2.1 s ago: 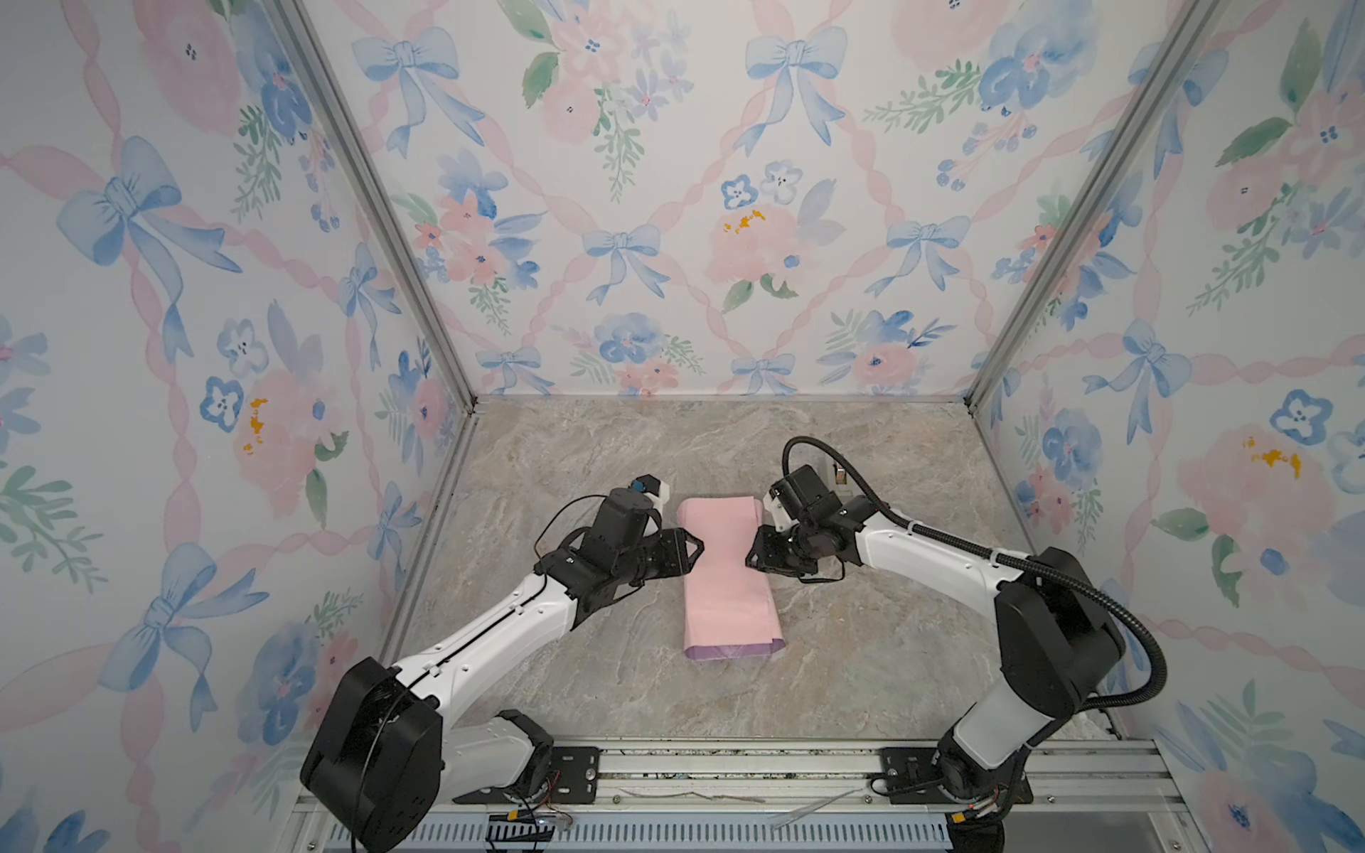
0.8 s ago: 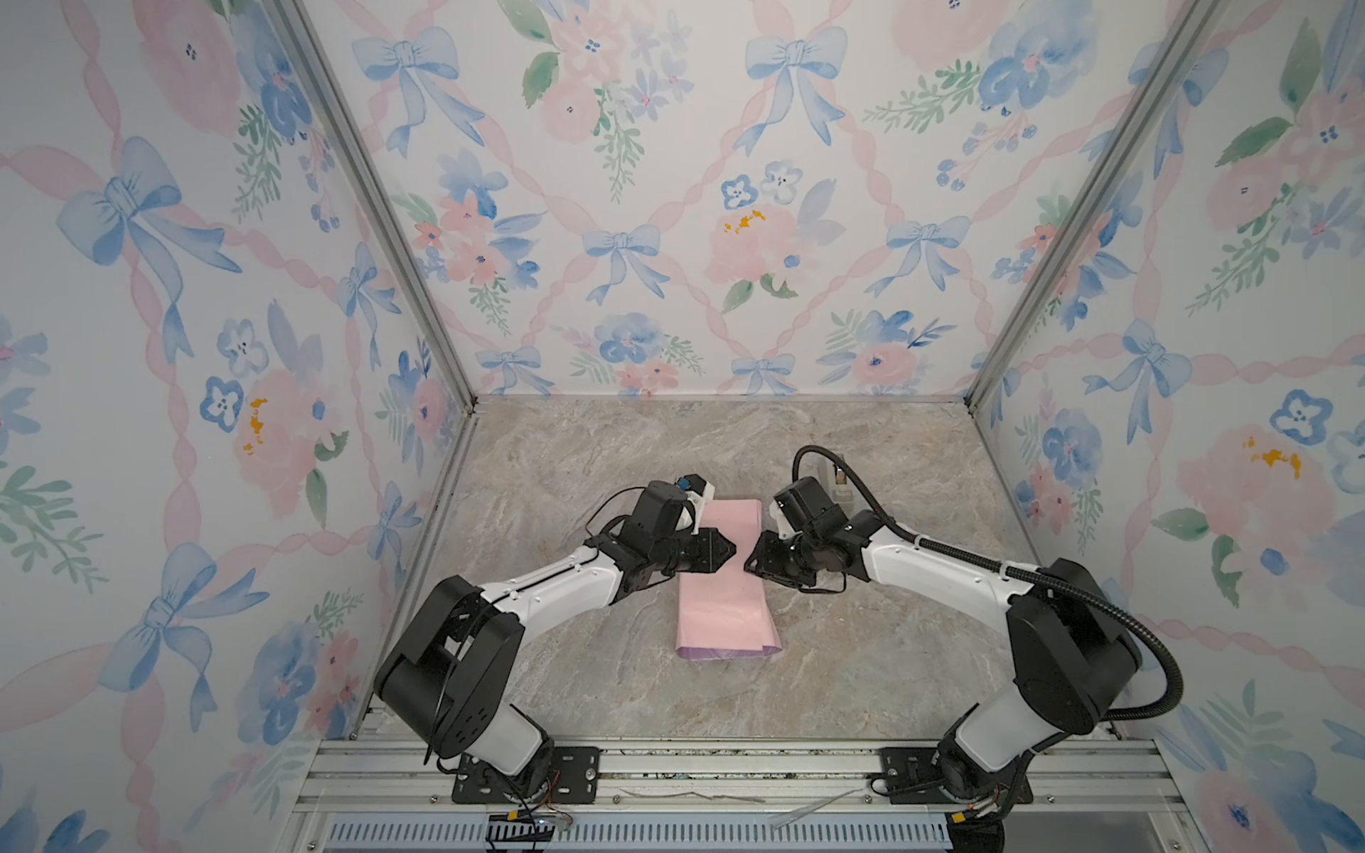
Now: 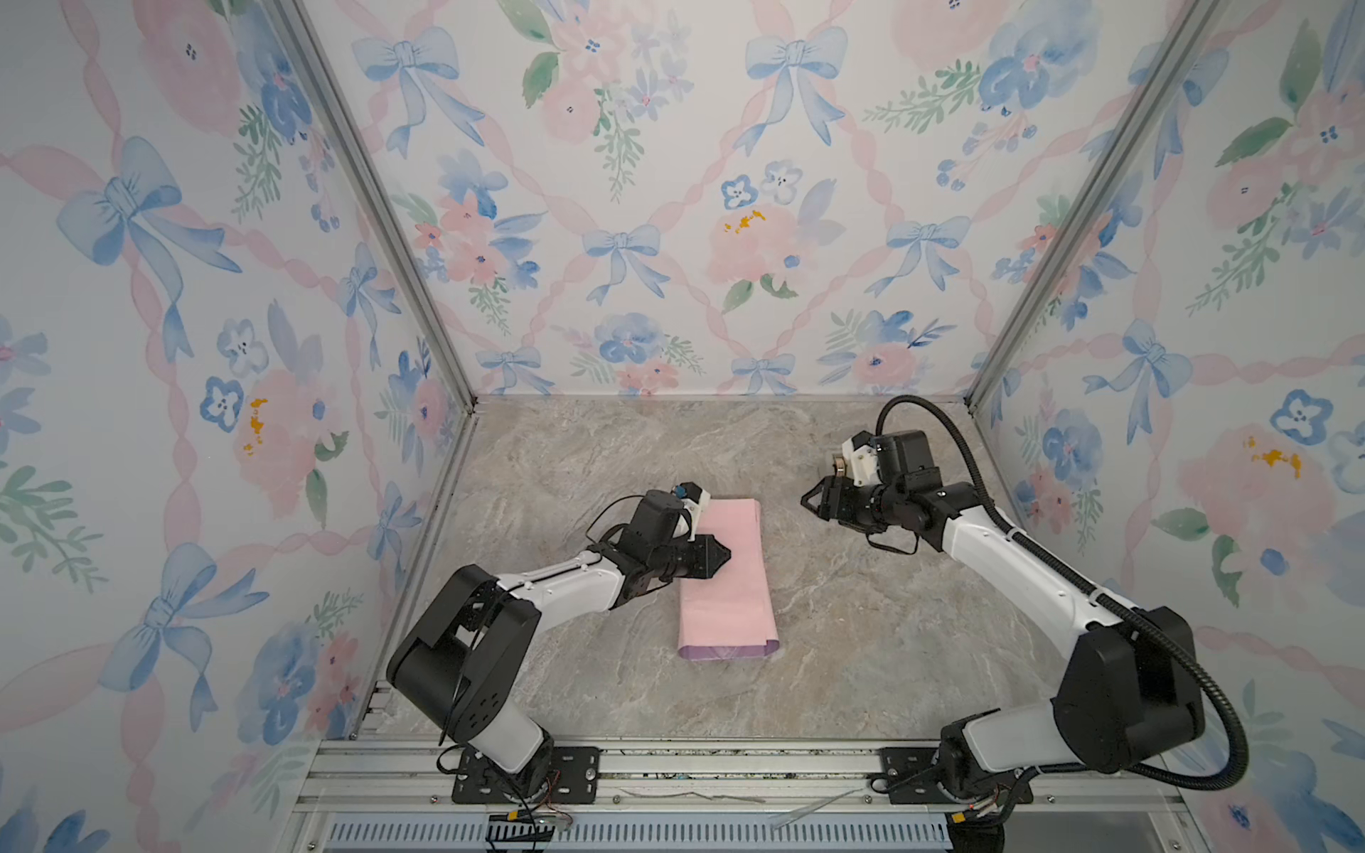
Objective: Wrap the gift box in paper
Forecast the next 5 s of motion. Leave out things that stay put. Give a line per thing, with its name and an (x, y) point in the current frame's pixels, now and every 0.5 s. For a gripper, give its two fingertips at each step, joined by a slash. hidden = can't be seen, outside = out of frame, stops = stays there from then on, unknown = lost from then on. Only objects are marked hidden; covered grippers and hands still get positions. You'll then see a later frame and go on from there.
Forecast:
robot's right gripper: (802, 501)/(827, 510) (850, 470)/(864, 475) (841, 471)/(851, 476) (838, 483)/(847, 488) (835, 481)/(842, 486) (835, 481)/(840, 485) (835, 482)/(838, 484) (837, 485)/(837, 485) (839, 484)/(839, 484) (840, 491)/(840, 491) (843, 510)/(843, 511)

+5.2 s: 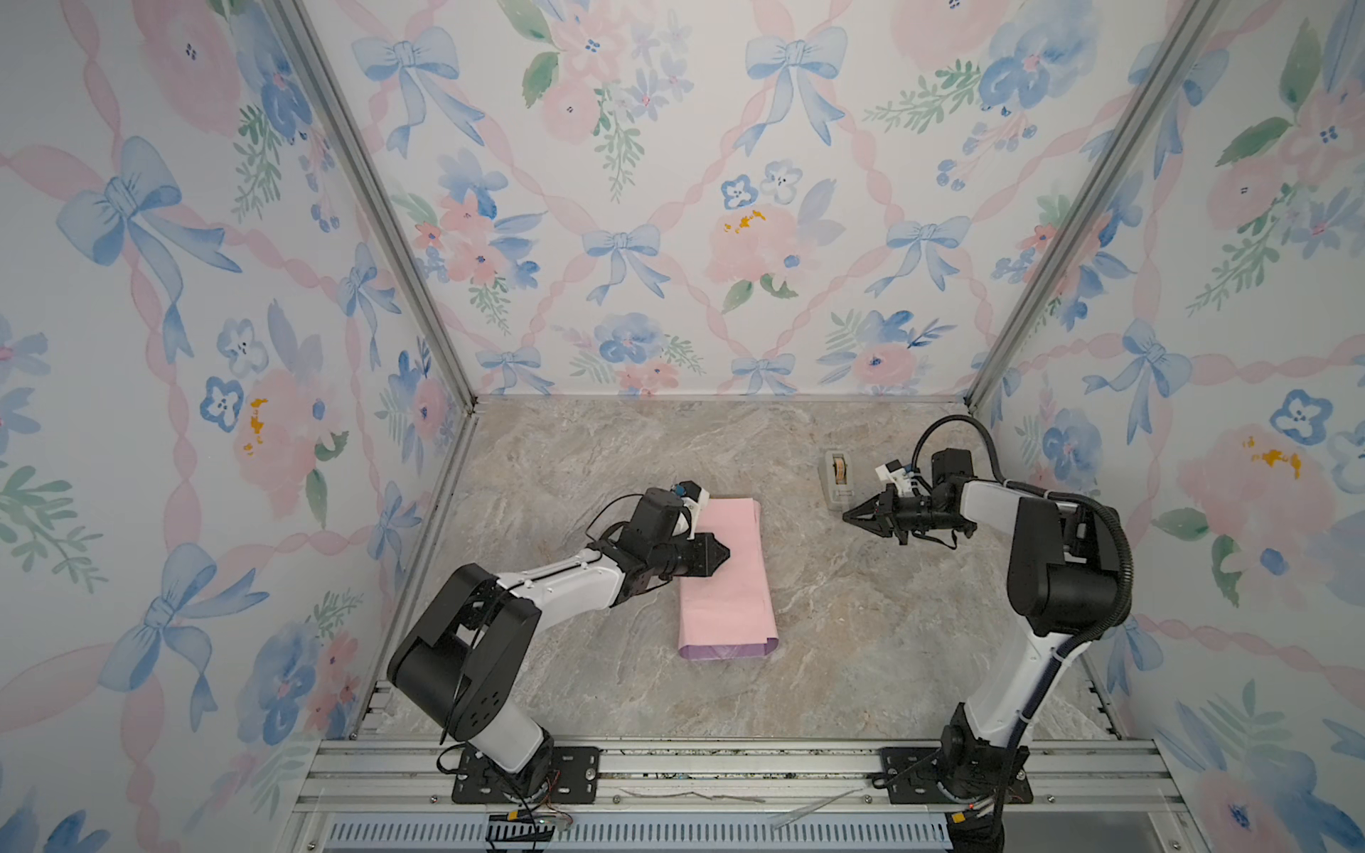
robot's right gripper: (844, 517)/(844, 517) (844, 525)/(844, 526) (849, 530)/(849, 530) (856, 538)/(857, 538) (860, 506)/(860, 506) (782, 550)/(783, 550) (746, 554)/(746, 554) (745, 567)/(745, 567) (756, 562)/(756, 562) stops

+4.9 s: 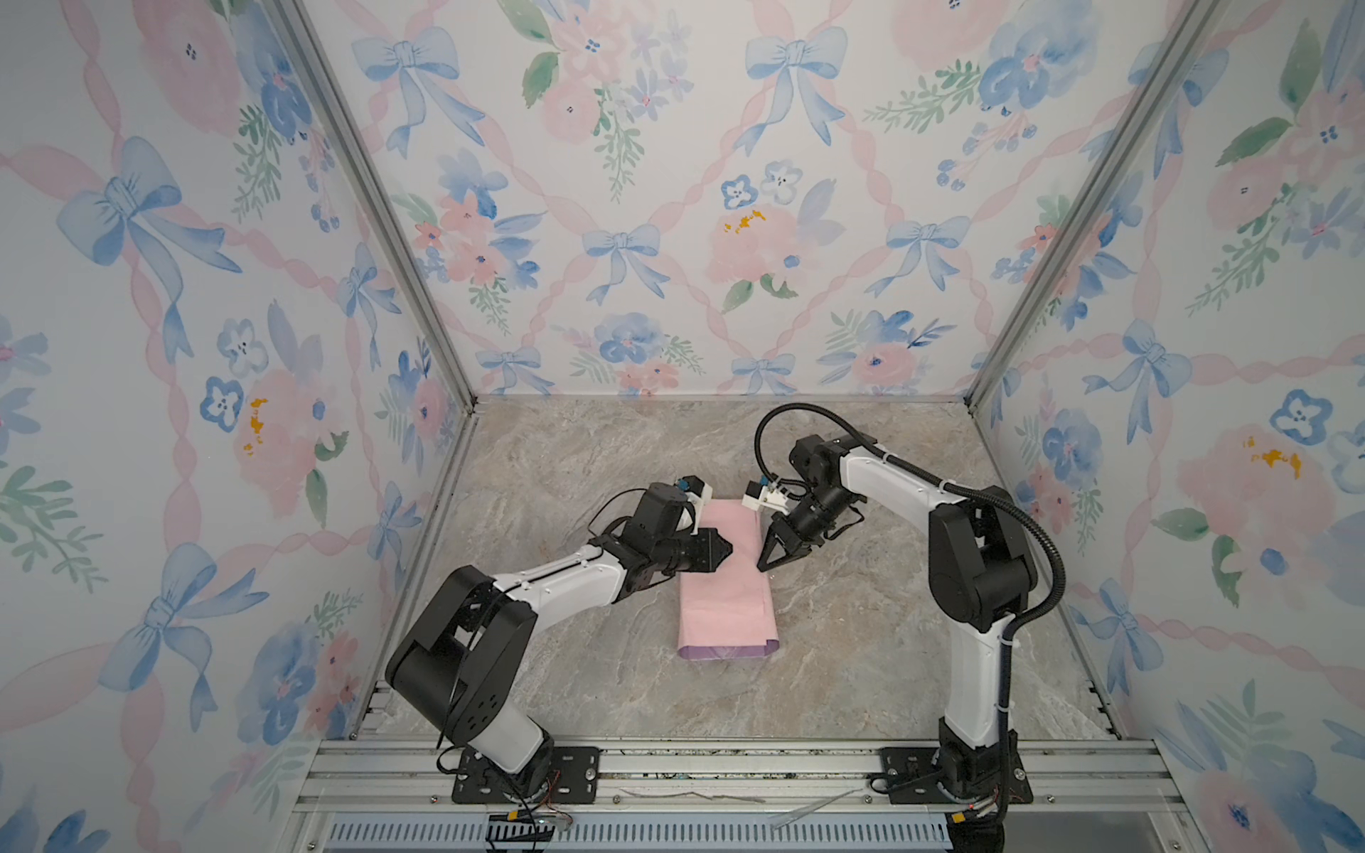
robot's right gripper: (761, 568)/(762, 568) (763, 567)/(763, 567) (761, 568)/(761, 568) (763, 563)/(763, 563) (763, 564)/(763, 564) (762, 566)/(763, 566) (762, 566)/(764, 567) (769, 569)/(774, 569) (782, 576)/(789, 576) (776, 549)/(778, 549) (767, 569)/(767, 569)

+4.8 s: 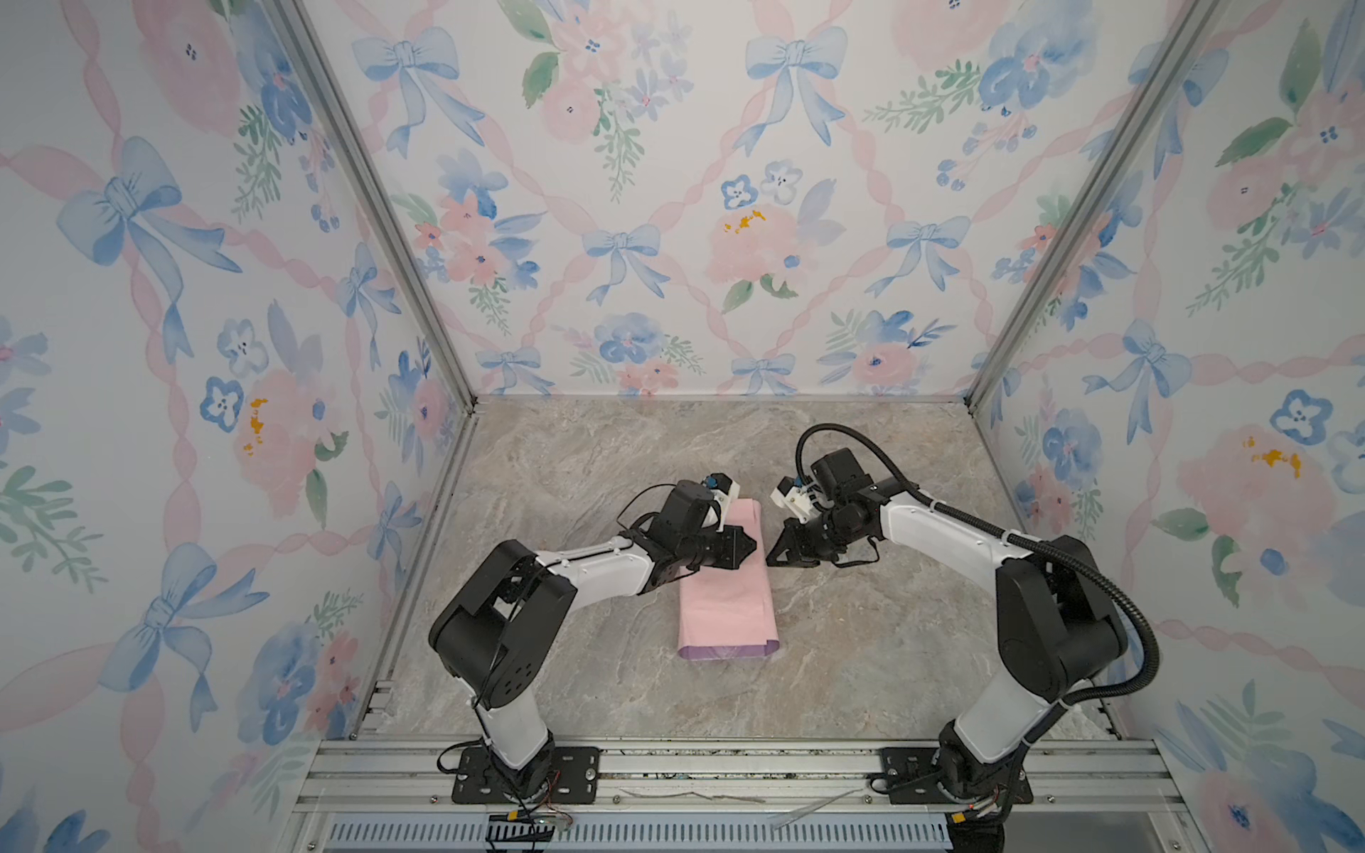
robot's left gripper: (751, 546)/(756, 546) (749, 544)/(761, 545) (689, 515)/(711, 513) (669, 561)/(692, 555) (682, 563)/(704, 558) (682, 558)/(704, 553) (727, 526)/(736, 525) (750, 535)/(754, 534) stops
robot's right gripper: (768, 562)/(768, 562) (771, 566)/(780, 567) (760, 539)/(787, 540) (734, 566)/(762, 570) (735, 566)/(757, 570) (743, 564)/(758, 567) (743, 564)/(756, 566) (743, 563)/(755, 566) (743, 561)/(767, 566) (760, 550)/(779, 555) (754, 561)/(764, 564)

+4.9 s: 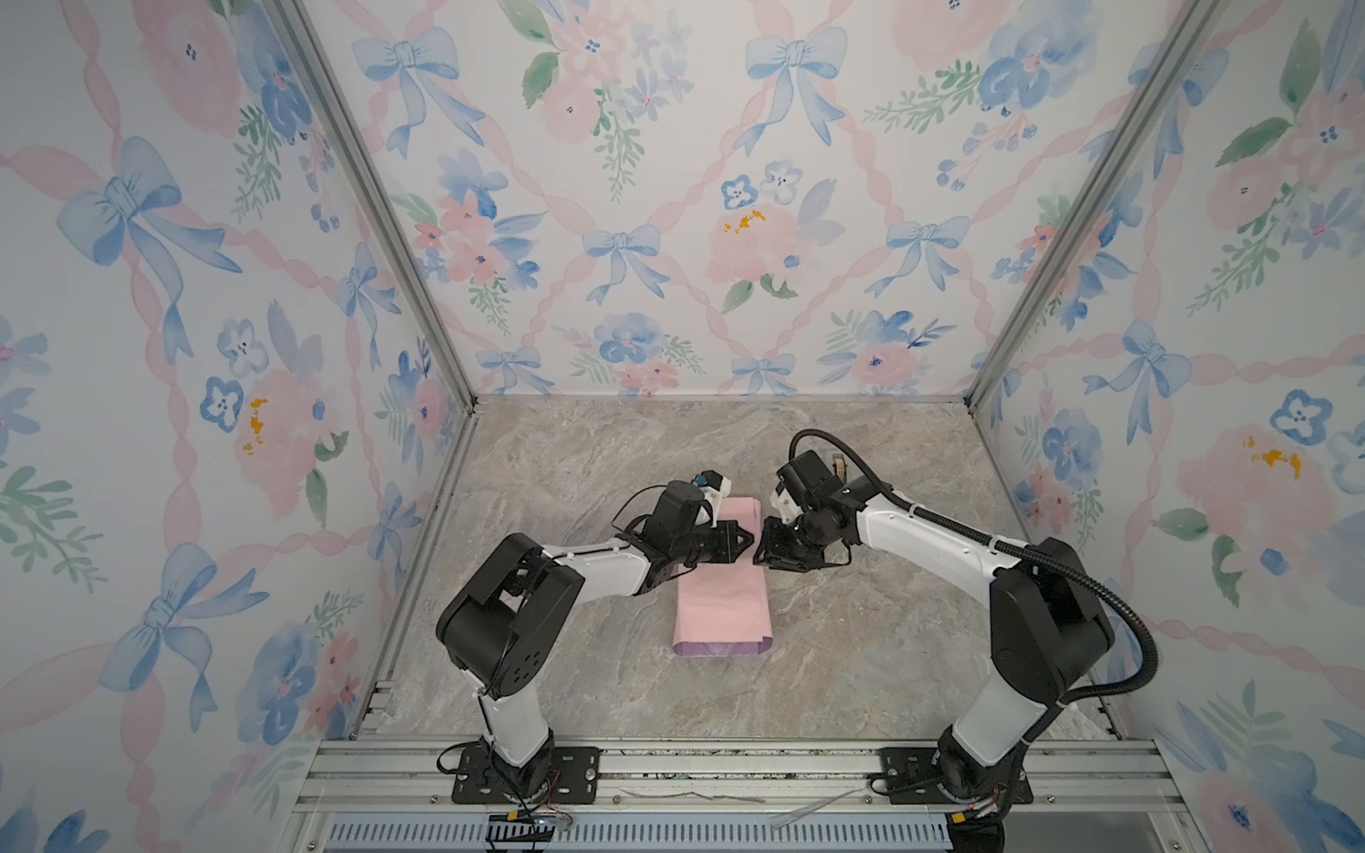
robot's left gripper: (750, 541)/(752, 540) (750, 540)/(752, 540) (724, 513)/(746, 512) (665, 569)/(688, 563) (688, 552)/(705, 547) (686, 539)/(707, 537) (683, 586)/(704, 587) (679, 591)/(699, 592) stops
robot's right gripper: (754, 561)/(769, 565) (754, 560)/(757, 561) (762, 536)/(788, 542) (740, 566)/(765, 572) (747, 551)/(763, 556) (772, 542)/(798, 543) (761, 590)/(788, 584) stops

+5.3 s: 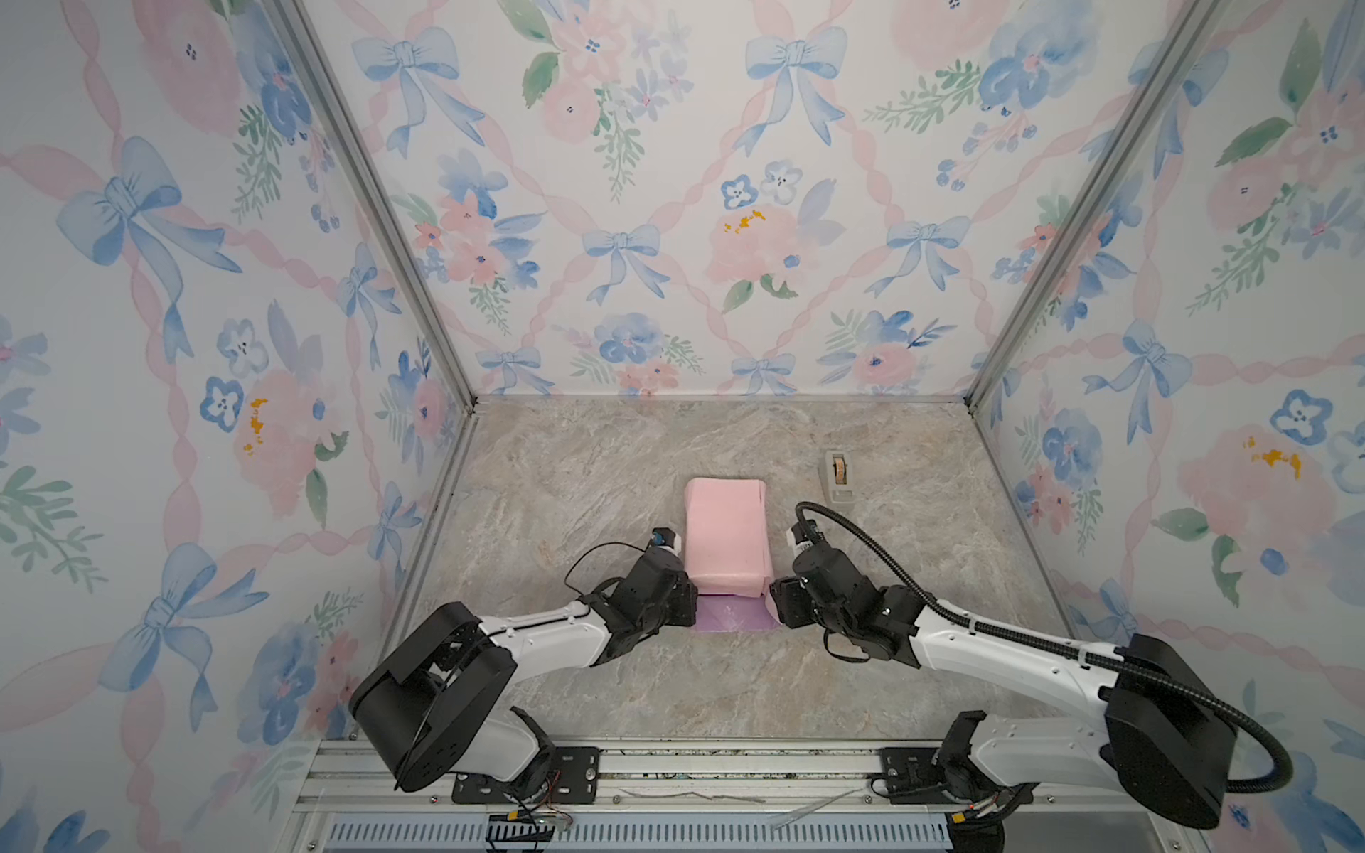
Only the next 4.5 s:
robot's left gripper: (683, 591)/(696, 592) (688, 589)/(698, 590) (693, 592)/(697, 592) (693, 589)/(699, 589) (693, 548)/(721, 560) (734, 534)/(748, 580) (738, 541)/(744, 581) (741, 543)/(746, 575) stops
robot's right gripper: (771, 589)/(799, 583) (760, 595)/(781, 590) (760, 591)/(769, 588) (759, 590)/(770, 587) (767, 573)/(793, 568) (786, 580)/(808, 584) (780, 587)/(798, 591) (772, 589)/(784, 592) (756, 589)/(765, 591) (759, 588)/(765, 590)

